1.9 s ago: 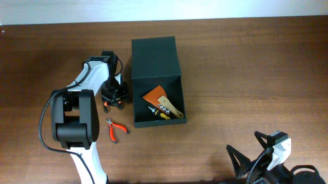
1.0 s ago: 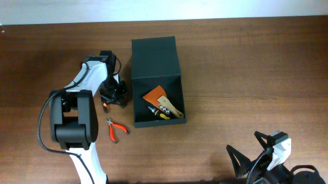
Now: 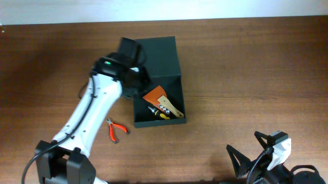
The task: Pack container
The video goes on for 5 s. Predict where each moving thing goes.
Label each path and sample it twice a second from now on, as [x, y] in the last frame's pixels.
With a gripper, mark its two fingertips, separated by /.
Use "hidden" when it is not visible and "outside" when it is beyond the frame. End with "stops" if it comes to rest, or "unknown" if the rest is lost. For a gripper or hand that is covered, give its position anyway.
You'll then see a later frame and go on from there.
robot's left gripper: [147, 87]/[148, 86] [168, 99]/[169, 98] [175, 94]/[176, 94] [175, 97]/[176, 96] [173, 100]/[177, 92] [130, 111]/[149, 90] [106, 131]/[122, 108] [115, 128]/[127, 107] [121, 132]/[131, 114] [121, 135]/[126, 124] [123, 131]/[124, 130]

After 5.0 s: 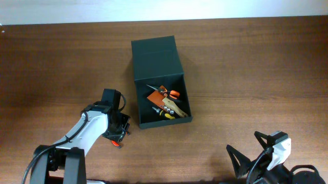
small red-handled cutters: [117, 135] [118, 131] hidden hidden hidden [161, 106] [156, 111] stops
robot's left gripper: [123, 131]/[124, 130] [124, 125]/[124, 124] [122, 113]/[122, 111] [156, 87]/[157, 86] [171, 96]/[172, 95] [168, 104]/[169, 102] [158, 112]/[163, 104] [155, 111]/[163, 100] [150, 83]/[173, 73] [141, 87]/[168, 87] [141, 87]/[168, 95]
robot's right gripper: [228, 146]/[254, 134] [228, 146]/[254, 134] [228, 146]/[254, 134] [228, 146]/[254, 134] [228, 146]/[254, 134] [228, 146]/[254, 134] [228, 146]/[254, 134] [228, 146]/[254, 134] [228, 146]/[254, 134] [228, 146]/[254, 134] [222, 151]/[244, 133]

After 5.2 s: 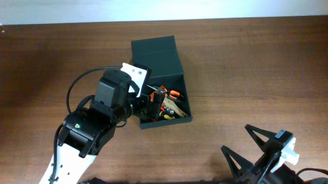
orange and black long-nose pliers: [166, 94] [166, 94] [166, 94] [166, 94] [166, 94] [166, 93] [167, 92] [169, 91] stops
small red-handled cutters: [154, 111] [154, 111] [154, 111] [154, 111] [154, 111] [154, 111] [155, 110] [157, 108] [156, 106] [154, 105] [153, 105]
dark green box with hinged lid: [161, 82] [161, 82] [161, 82] [161, 82] [161, 82] [161, 82] [163, 81] [164, 77] [164, 69] [165, 63] [166, 63]
robot's left gripper: [141, 87]/[168, 96] [124, 63]/[148, 67] [117, 63]/[117, 63] [121, 77]/[121, 77] [129, 77]/[129, 77] [135, 75]/[135, 75] [137, 71]/[137, 71] [140, 68]/[140, 68] [141, 63]/[141, 63] [142, 57]/[142, 57] [143, 57]/[143, 57]
robot's right gripper: [223, 146]/[245, 126] [192, 94]/[223, 78] [205, 57]/[205, 57] [211, 66]/[211, 66] [199, 68]/[199, 68] [189, 70]/[189, 70] [184, 67]/[184, 67] [183, 66]/[183, 66] [184, 61]/[184, 61] [186, 61]/[186, 61] [189, 56]/[189, 56]

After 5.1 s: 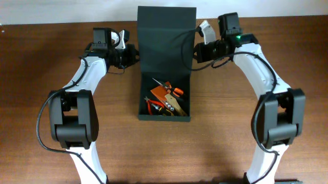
dark green box with hinged lid: [166, 64] [165, 82] [165, 96] stops
robot's left gripper: [143, 57]/[143, 57] [144, 61]/[144, 61] [143, 69]/[143, 69] [126, 67]/[144, 66] [113, 71]/[138, 74] [100, 96]/[131, 104] [101, 134]/[131, 143] [101, 137]/[131, 146] [87, 120]/[120, 127] [85, 128]/[114, 129] [90, 136]/[117, 137]
robot's right gripper: [190, 54]/[190, 54] [193, 62]/[193, 62] [200, 70]/[200, 70] [202, 72]/[213, 68] [203, 89]/[223, 80] [226, 136]/[248, 109] [228, 169]/[249, 141] stops

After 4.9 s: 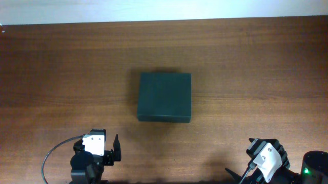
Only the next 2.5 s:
robot's right gripper: [227, 168]/[249, 141] [227, 168]/[249, 141] [227, 168]/[249, 141] [221, 134]/[247, 115] [224, 133]/[250, 126] [221, 136]/[245, 130]

